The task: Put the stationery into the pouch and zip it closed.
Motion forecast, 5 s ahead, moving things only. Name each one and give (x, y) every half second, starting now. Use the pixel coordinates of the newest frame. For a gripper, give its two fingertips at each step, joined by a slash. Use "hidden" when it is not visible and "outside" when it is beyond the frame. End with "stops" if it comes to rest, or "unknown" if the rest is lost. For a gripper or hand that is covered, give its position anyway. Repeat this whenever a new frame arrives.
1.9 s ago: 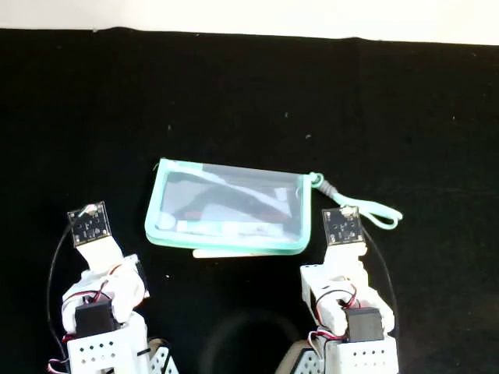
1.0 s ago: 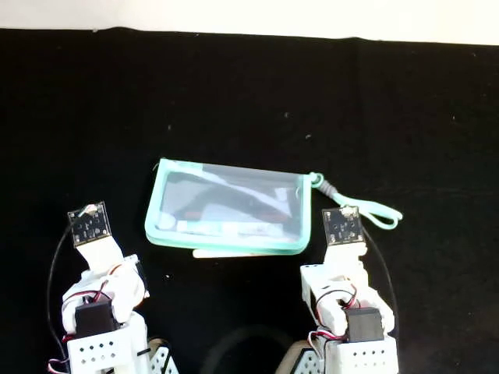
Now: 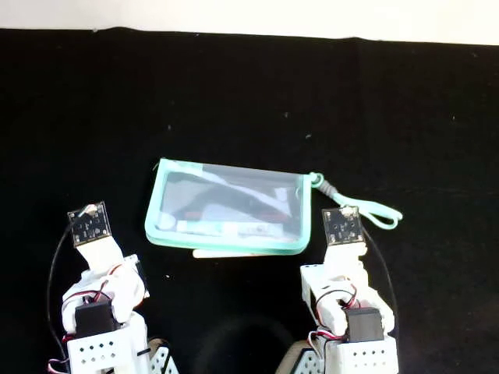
left gripper: (119, 263)/(125, 261) (115, 244)/(122, 242) (97, 198)/(102, 196) (117, 194)/(124, 192) (127, 195)/(146, 192) (119, 193)/(157, 192) (117, 184)/(163, 177) (115, 171)/(166, 160) (125, 218)/(196, 226) (129, 235)/(193, 249) (129, 235)/(193, 249)
right gripper: (331, 267)/(324, 268) (331, 267)/(324, 268) (331, 267)/(324, 268) (326, 255)/(319, 256) (324, 245)/(317, 247) (331, 243)/(324, 245) (340, 234)/(332, 237) (349, 224)/(341, 227) (372, 207)/(355, 213) (383, 203)/(363, 216) (374, 202)/(357, 217)

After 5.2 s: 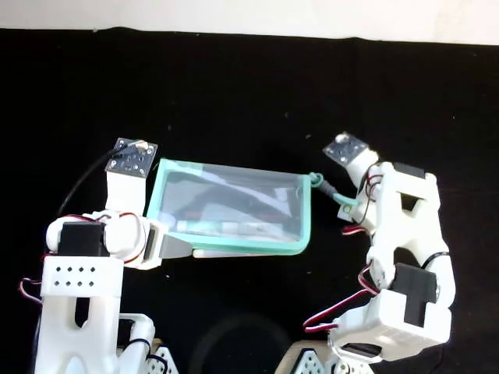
clear pouch with mint trim: (230, 207) (230, 207) (230, 207) (230, 207) (230, 207) (230, 207) (230, 207) (240, 203) (233, 197) (222, 193) (217, 187)
left gripper: (129, 235)/(193, 249) (130, 238)/(193, 251) (130, 240)/(193, 253) (130, 240)/(193, 253) (130, 240)/(193, 253) (130, 240)/(193, 253) (130, 240)/(193, 253) (130, 240)/(193, 253) (128, 232)/(192, 244) (123, 218)/(189, 228) (115, 200)/(186, 206)
right gripper: (370, 202)/(355, 218) (371, 201)/(356, 217) (375, 202)/(362, 216) (376, 203)/(367, 215) (376, 204)/(369, 212) (375, 205)/(370, 210) (384, 184)/(378, 189) (376, 151)/(370, 155) (340, 114)/(334, 119) (306, 88)/(299, 95) (296, 69)/(288, 77)

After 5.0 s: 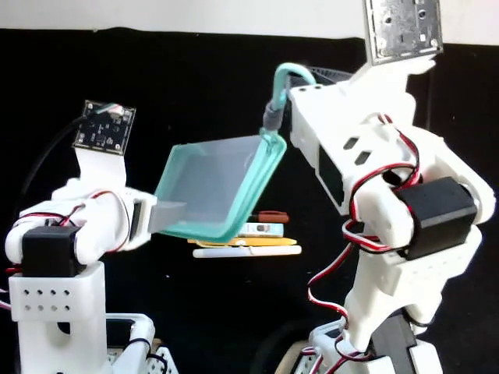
clear pouch with mint trim: (217, 187) (212, 175) (198, 169) (181, 164) (149, 167) (128, 166) (115, 164) (105, 167) (103, 168) (92, 183) (82, 199)
left gripper: (115, 200)/(186, 206) (122, 218)/(189, 230) (142, 213)/(208, 229) (156, 208)/(222, 225) (145, 200)/(213, 207) (119, 196)/(187, 196) (79, 194)/(144, 187) (30, 189)/(85, 165) (16, 169)/(67, 138) (11, 178)/(62, 152) (6, 187)/(56, 166)
right gripper: (296, 69)/(288, 77) (246, 47)/(239, 55) (212, 32)/(202, 43) (177, 23)/(166, 37) (140, 37)/(129, 55) (105, 50)/(94, 67) (76, 57)/(66, 73) (70, 50)/(60, 68) (69, 50)/(59, 68) (65, 54)/(55, 72) (62, 57)/(51, 76)

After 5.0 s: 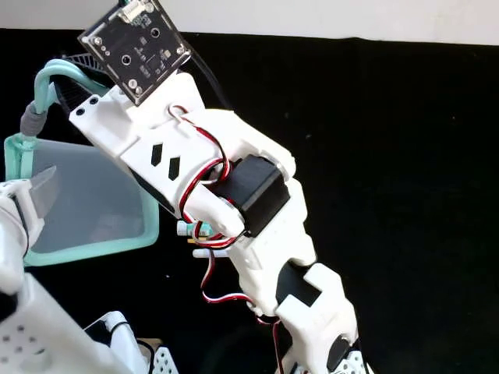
clear pouch with mint trim: (82, 199) (84, 194) (87, 176) (90, 165) (108, 155) (136, 157) (162, 169) (212, 165) (211, 164) (212, 163) (218, 162)
left gripper: (6, 187)/(56, 166) (4, 185)/(54, 165) outside outside outside outside (20, 197)/(28, 195) (23, 196)/(31, 194) (33, 195)/(41, 193) (82, 193)/(90, 192) (125, 203)/(133, 203)
right gripper: (62, 57)/(51, 76) (73, 52)/(63, 70) (87, 49)/(78, 65) (95, 56)/(86, 70) (122, 48)/(113, 61) (162, 17)/(152, 25) (177, 0)/(165, 0) (198, 0)/(187, 0) stops

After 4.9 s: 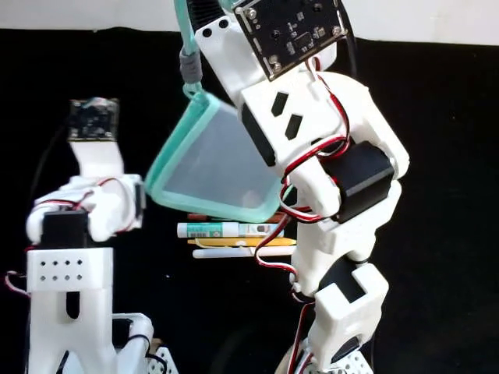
clear pouch with mint trim: (217, 162) (223, 164) (225, 164) (226, 159) (221, 152) (209, 142) (208, 138) (205, 146) (200, 160) (199, 171) (196, 172)
left gripper: (117, 201)/(125, 201) (159, 210)/(166, 212) (176, 212)/(184, 216) (202, 203)/(210, 208) (218, 195)/(225, 199) (216, 186)/(223, 191) (218, 177)/(225, 181) (204, 183)/(212, 187) (176, 197)/(183, 200) (150, 209)/(158, 213) (146, 214)/(154, 217)
right gripper: (199, 0)/(187, 0) (198, 0)/(186, 0) (198, 0)/(187, 0) (199, 0)/(187, 0) (198, 0)/(187, 2) (195, 0)/(184, 7) (195, 2)/(184, 16) (199, 2)/(187, 17) (206, 0)/(194, 15) (208, 0)/(196, 14) (216, 0)/(205, 12)

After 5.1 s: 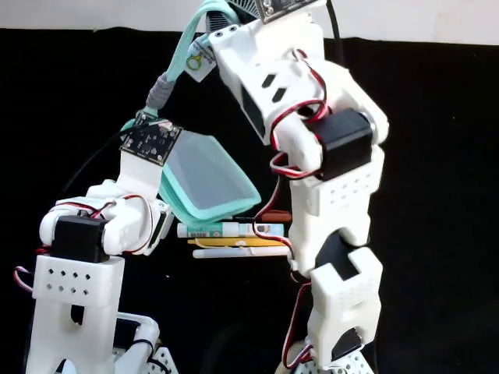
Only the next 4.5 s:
clear pouch with mint trim: (195, 171) (189, 162) (189, 159) (189, 148) (189, 148) (194, 150) (205, 155) (209, 144) (234, 129) (229, 129)
left gripper: (147, 214)/(154, 217) (167, 210)/(175, 214) (146, 188)/(154, 191) (94, 154)/(102, 156) (67, 153)/(75, 154) (111, 175)/(119, 177) (147, 188)/(155, 191) (193, 179)/(200, 184) (232, 167)/(239, 171) (237, 167)/(244, 171)
right gripper: (218, 0)/(207, 12) (216, 0)/(205, 13) (216, 0)/(205, 13) (216, 0)/(205, 13) (216, 0)/(205, 13) (216, 0)/(205, 12) (210, 0)/(199, 7) (186, 0)/(175, 11) (184, 0)/(173, 5) (156, 0)/(145, 13)

